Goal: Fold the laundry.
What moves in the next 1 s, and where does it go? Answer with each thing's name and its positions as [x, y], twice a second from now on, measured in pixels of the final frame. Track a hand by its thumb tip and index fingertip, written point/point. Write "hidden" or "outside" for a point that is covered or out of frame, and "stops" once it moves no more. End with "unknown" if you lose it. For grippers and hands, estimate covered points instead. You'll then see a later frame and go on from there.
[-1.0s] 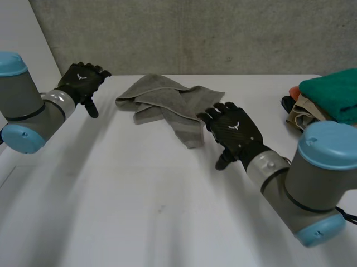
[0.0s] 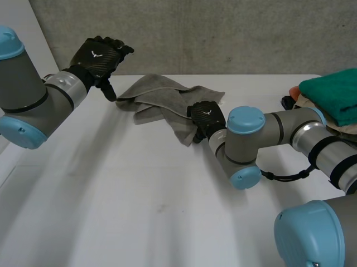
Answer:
gray towel: [169, 105] [173, 89] [184, 105]
left black robot hand: [113, 100]/[132, 51] [106, 96]/[121, 46] [121, 115]/[137, 67]
right black robot hand: [195, 141]/[189, 116] [198, 69]/[191, 49] outside

